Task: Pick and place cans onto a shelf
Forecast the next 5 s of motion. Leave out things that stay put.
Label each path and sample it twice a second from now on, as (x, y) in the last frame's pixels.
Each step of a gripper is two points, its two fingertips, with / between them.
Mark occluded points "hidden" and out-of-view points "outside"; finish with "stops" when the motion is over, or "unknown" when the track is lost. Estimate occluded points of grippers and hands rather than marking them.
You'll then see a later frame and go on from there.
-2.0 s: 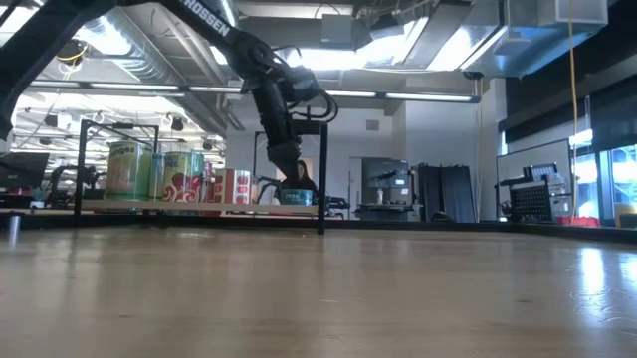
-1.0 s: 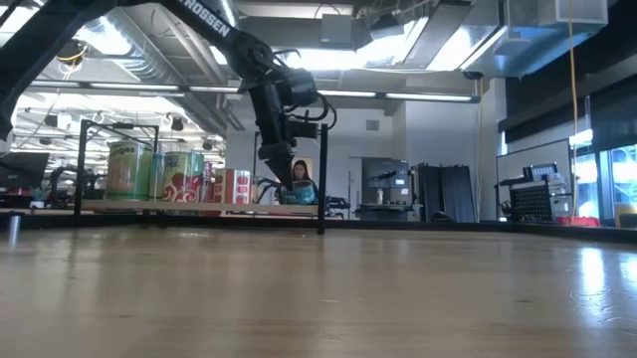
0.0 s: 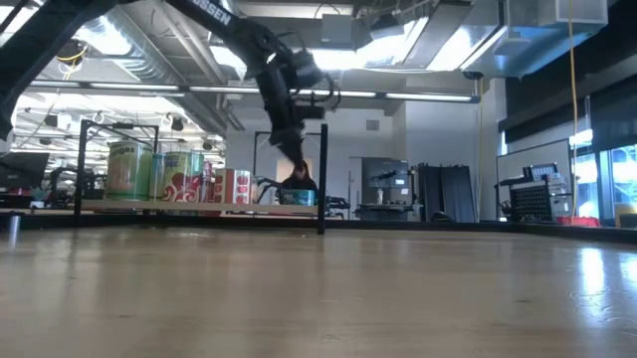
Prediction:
robot's left gripper: (300, 171)/(299, 173) (298, 175)/(298, 176) (301, 187)/(301, 187) (295, 195)/(294, 196) (289, 197)/(289, 197) (291, 184)/(290, 184) (300, 137)/(300, 137) (291, 54)/(291, 53) (276, 44)/(275, 42) stops
robot's right gripper: outside outside outside outside outside outside outside outside outside (580, 36)/(579, 38) (628, 39)/(623, 47)

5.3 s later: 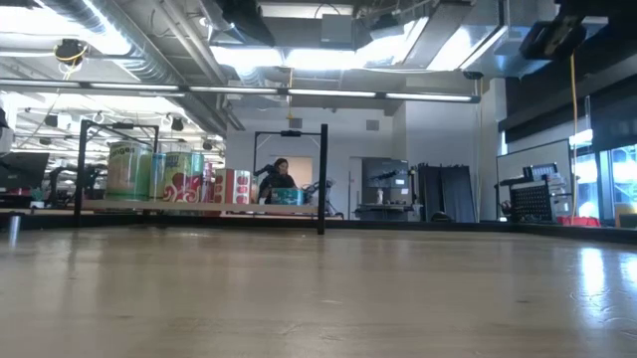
robot's left gripper: (275, 42)/(274, 40) (275, 39)/(274, 37) (268, 37)/(266, 34) (272, 27)/(269, 24) (272, 27)/(269, 23) (272, 27)/(270, 23) (272, 27)/(270, 23) (272, 27)/(270, 23) (272, 27)/(270, 23) (272, 27)/(270, 23) (271, 33)/(269, 30)

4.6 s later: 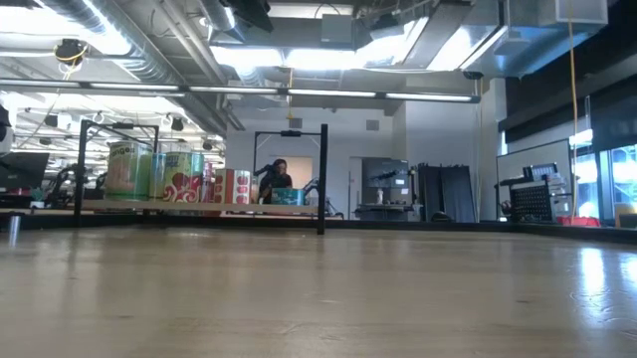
orange mushroom can: hidden (623, 183) (471, 194) (305, 207) (269, 223) (270, 229) stops
robot's left gripper: (272, 27)/(269, 23) (271, 33)/(269, 30) (267, 35)/(265, 32) (266, 35)/(264, 32) (266, 36)/(264, 33) (265, 36)/(263, 33) (227, 50)/(223, 47) (214, 4)/outside (244, 53)/(236, 49) (233, 146)/(224, 147) (238, 191)/(228, 194)
robot's right gripper: outside outside (480, 200)/(481, 200) (328, 212)/(329, 212) (294, 228)/(298, 230) (283, 186)/(287, 190) (343, 112)/(344, 115) outside outside outside outside

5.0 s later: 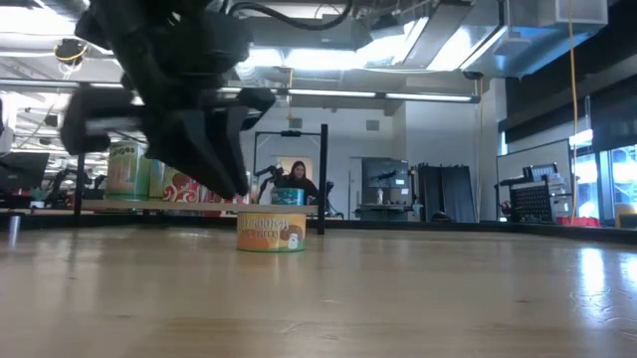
orange mushroom can: (271, 232) (271, 232) (268, 231) (265, 229) (278, 194) (286, 152) (285, 141) (281, 165) (283, 189) (282, 195) (283, 195)
robot's left gripper: (238, 191)/(228, 194) (249, 196)/(239, 200) (244, 210)/(234, 215) (248, 222)/(238, 227) (250, 218)/(249, 218) (296, 114)/(296, 114) (290, 135)/(290, 135) (283, 169)/(283, 169) (290, 183)/(290, 183) (289, 189)/(289, 189) (289, 188)/(290, 189)

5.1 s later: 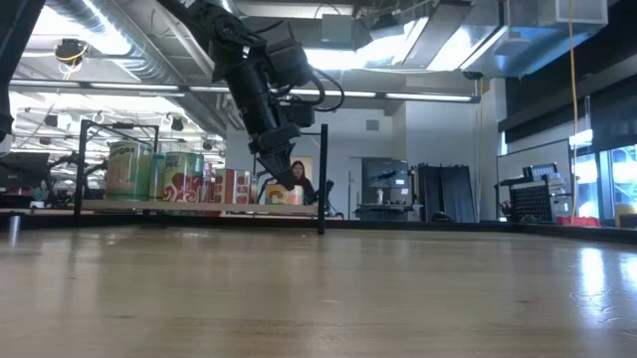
robot's left gripper: (291, 188)/(291, 189) (289, 188)/(289, 188) (290, 186)/(291, 186) (297, 162)/(298, 162) (326, 70)/(327, 68) (291, 19)/(291, 19) outside outside outside outside outside

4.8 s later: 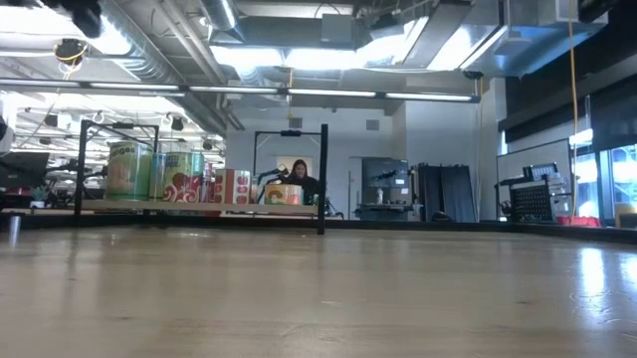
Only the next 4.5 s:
robot's left gripper: outside (151, 22)/(151, 22) (160, 66)/(160, 66) (169, 90)/(169, 90) stops
robot's right gripper: outside outside (531, 48)/(530, 49) (526, 86)/(525, 87) (516, 94)/(514, 94) stops

